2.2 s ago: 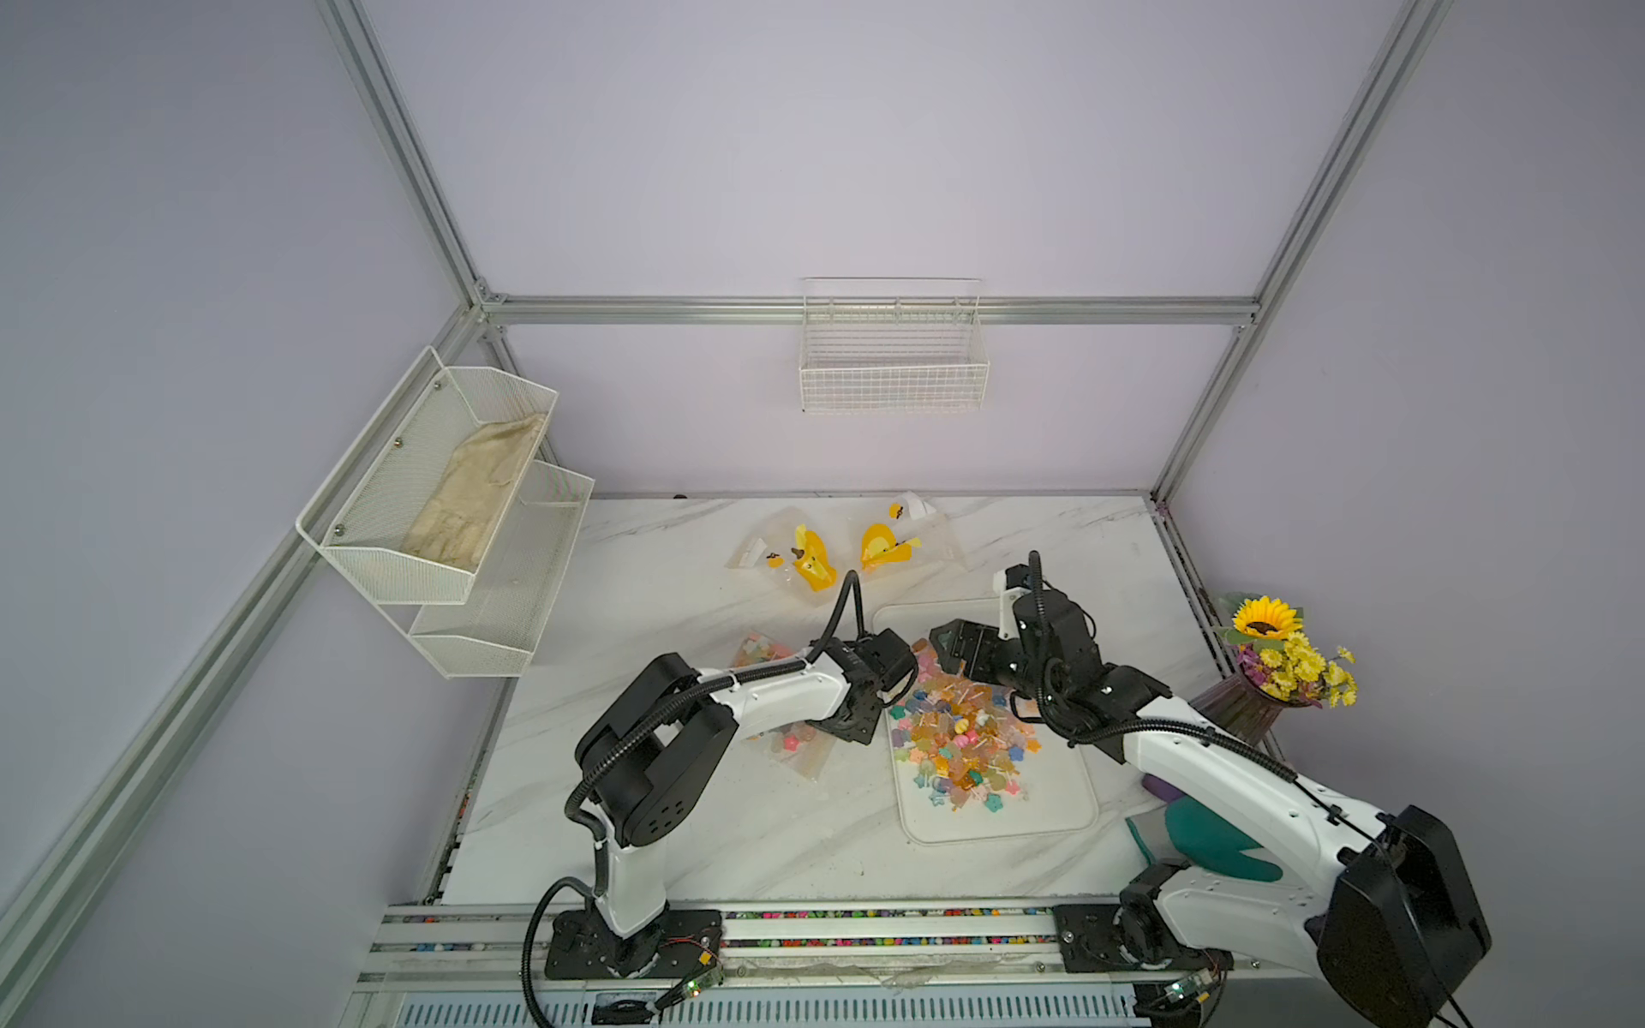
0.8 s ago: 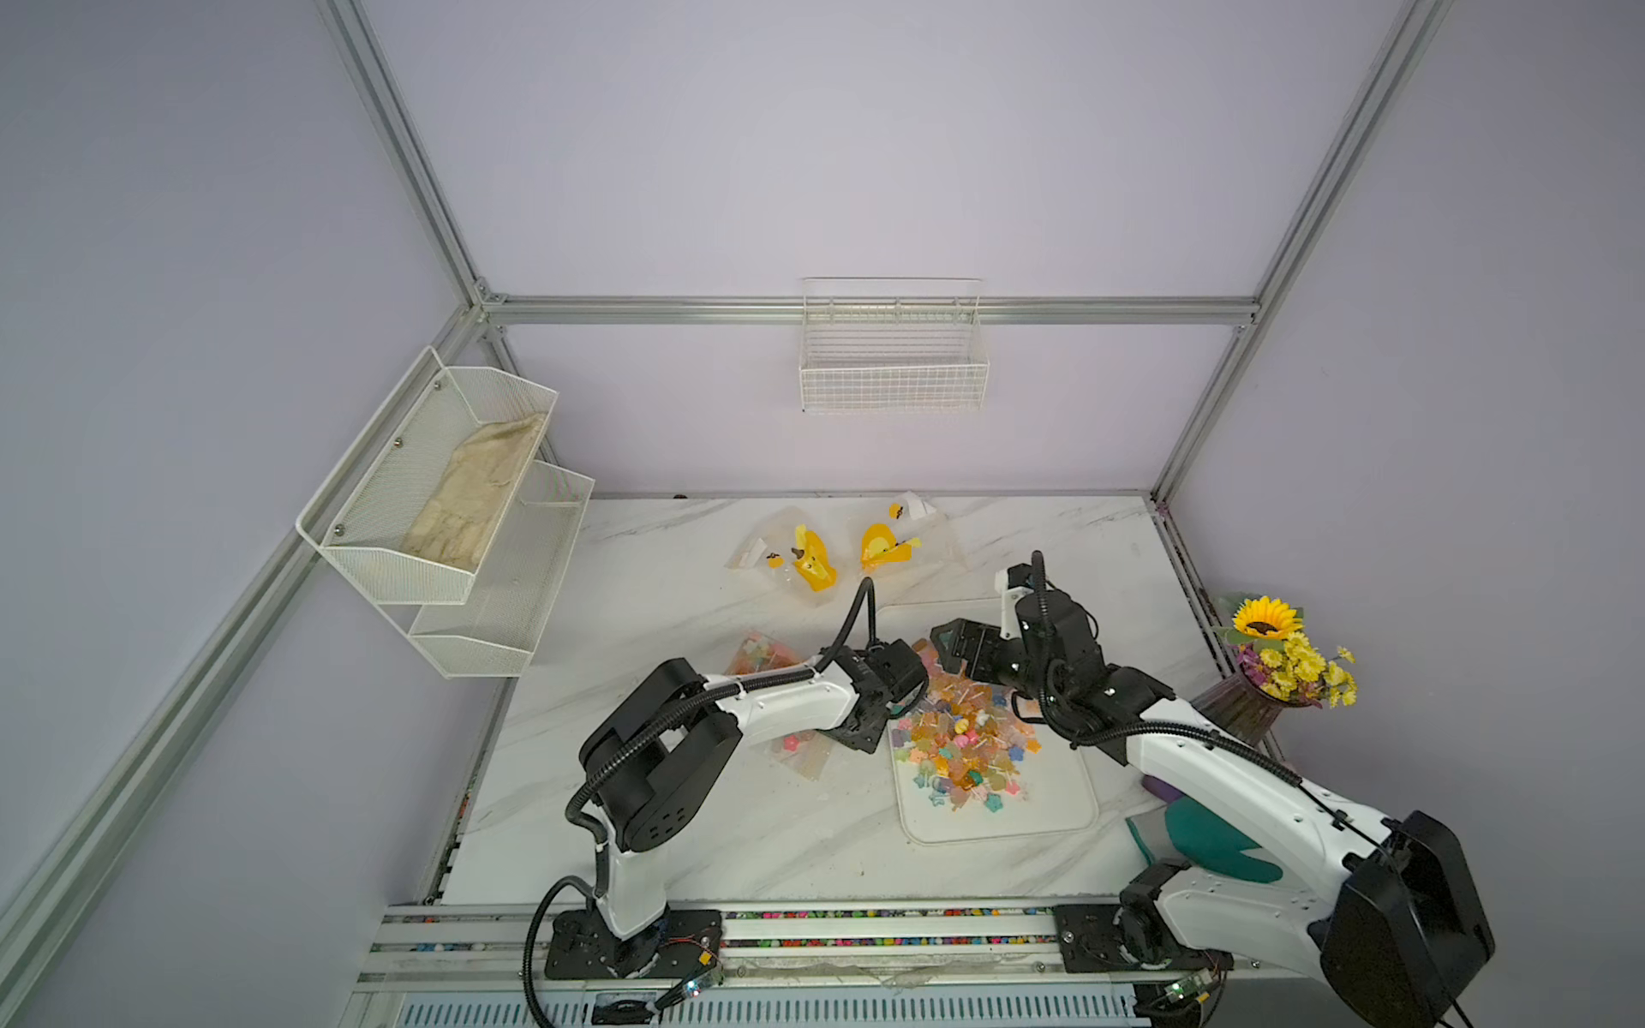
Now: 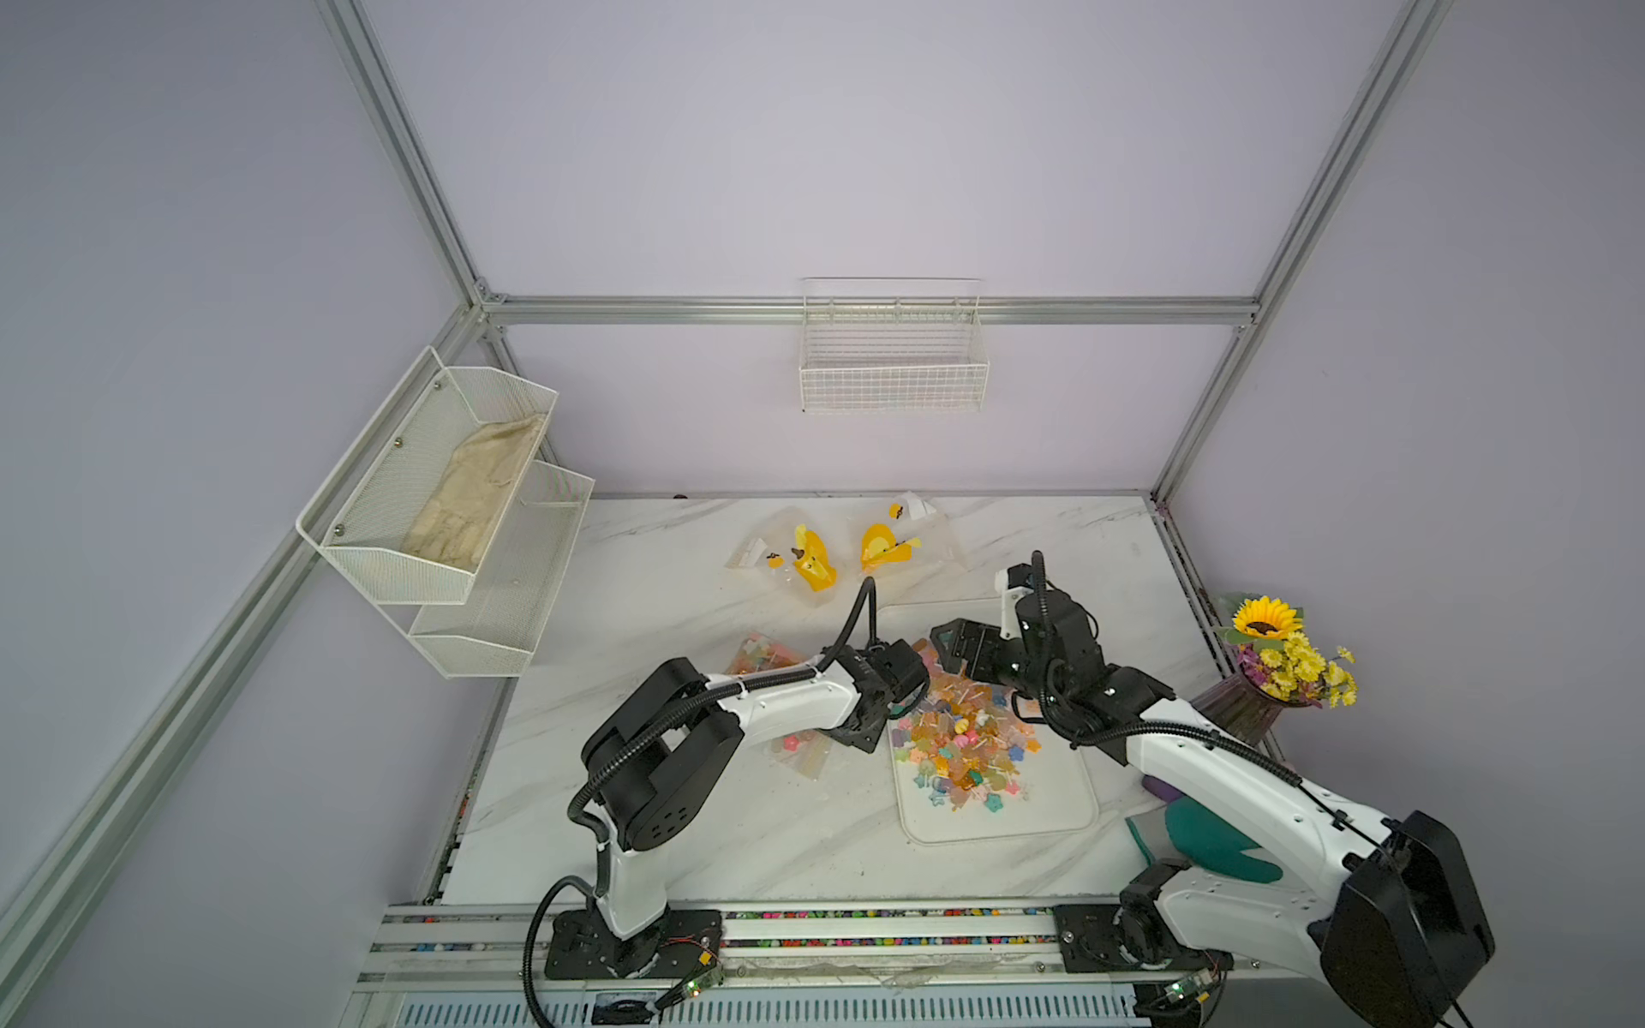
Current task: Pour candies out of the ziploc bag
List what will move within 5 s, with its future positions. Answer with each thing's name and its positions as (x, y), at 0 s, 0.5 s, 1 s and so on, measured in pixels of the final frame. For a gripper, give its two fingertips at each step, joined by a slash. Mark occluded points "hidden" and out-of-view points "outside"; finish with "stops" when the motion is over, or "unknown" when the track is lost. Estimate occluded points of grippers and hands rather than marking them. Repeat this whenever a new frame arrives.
robot's left gripper: (839, 722)/(841, 722) (848, 696)/(849, 696) (838, 673)/(839, 673) (831, 681)/(852, 680) (838, 711)/(875, 721) (844, 727)/(879, 743) (847, 734)/(879, 752) (842, 736)/(869, 751) (842, 737)/(859, 748) (850, 722)/(878, 738) (851, 735)/(876, 751)
robot's right gripper: (933, 632)/(983, 642) (934, 634)/(984, 645) (920, 645)/(962, 652) (911, 657)/(954, 666) (932, 641)/(981, 657) (939, 636)/(988, 655) stops

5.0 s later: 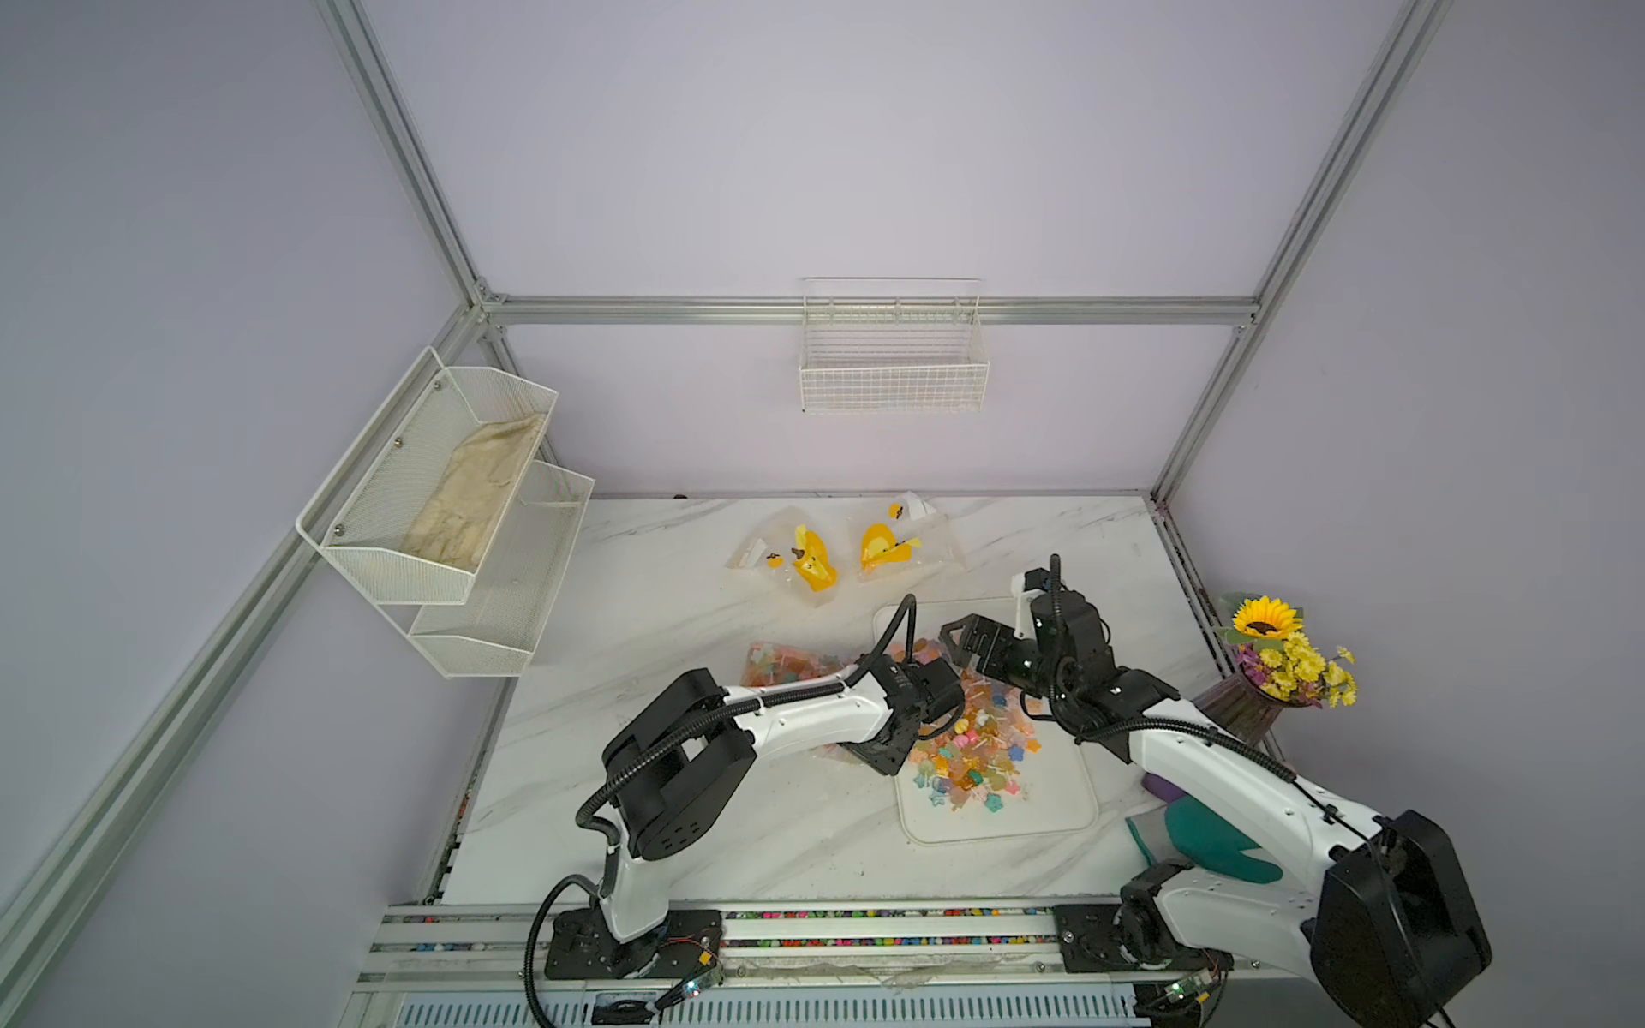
robot's right gripper: (943, 630)/(992, 648) (943, 630)/(992, 648) (943, 630)/(992, 648) (943, 630)/(992, 648) (943, 630)/(992, 647) (943, 631)/(991, 648) (943, 631)/(991, 648) (943, 631)/(992, 648) (943, 630)/(991, 648) (933, 663)/(965, 678) (888, 706)/(910, 714)

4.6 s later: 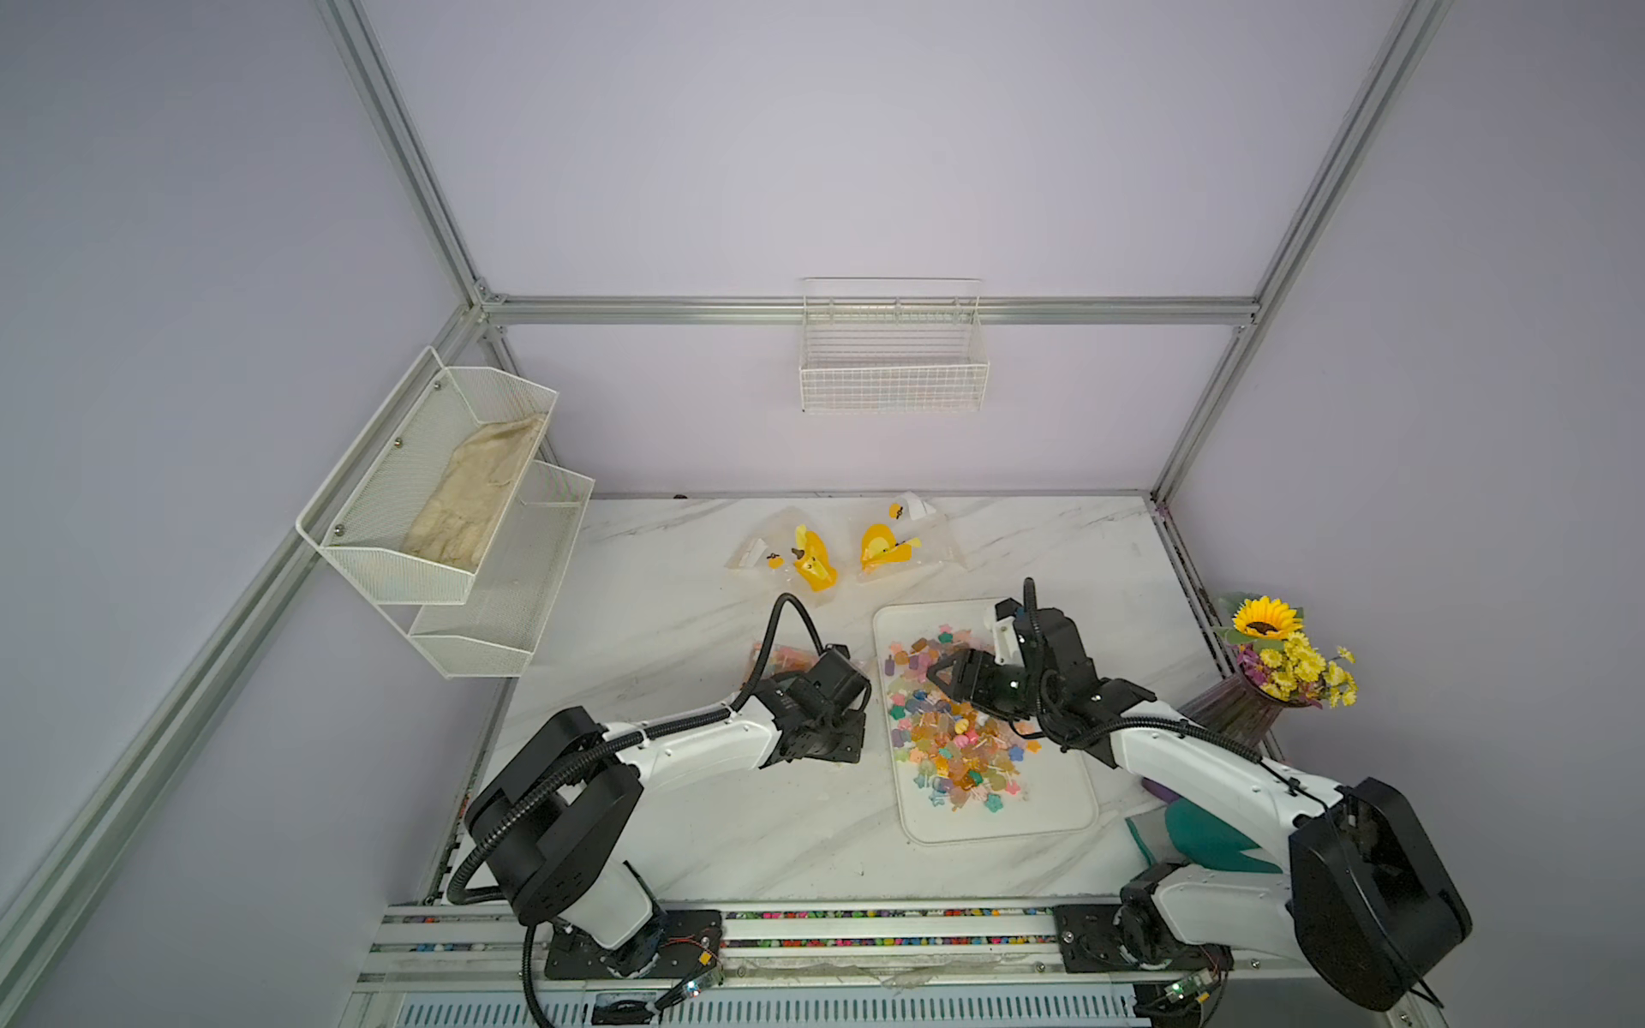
robot's right gripper: (927, 673)/(956, 686) (885, 708)/(906, 716) (863, 701)/(879, 707) (853, 693)/(862, 696) (850, 683)/(853, 683) (852, 679)/(867, 683) (863, 658)/(886, 665) (873, 662)/(897, 669) (882, 681)/(906, 688) (877, 706)/(886, 709) (852, 693)/(870, 697)

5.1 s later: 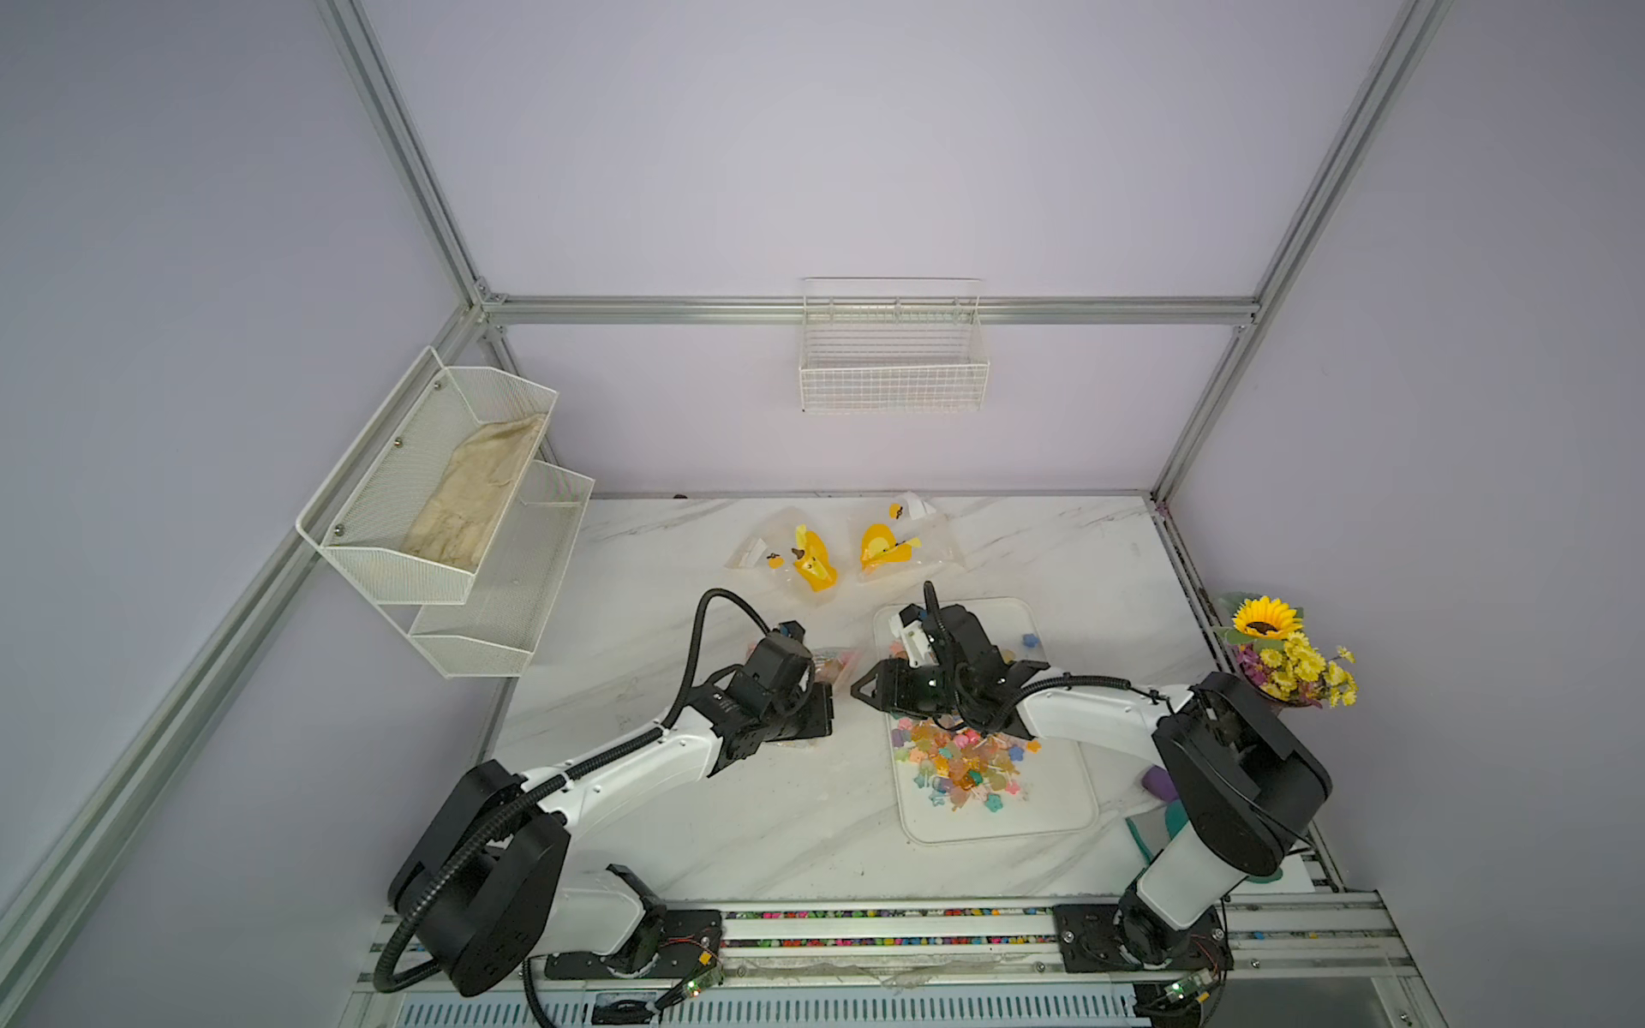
robot's left gripper: (827, 710)/(828, 710) (796, 743)/(797, 743) (789, 733)/(826, 731) (849, 699)/(887, 717) (834, 703)/(867, 721) stops
robot's right gripper: (852, 691)/(873, 696) (860, 673)/(893, 683) (885, 644)/(920, 659) (920, 623)/(955, 641) stops

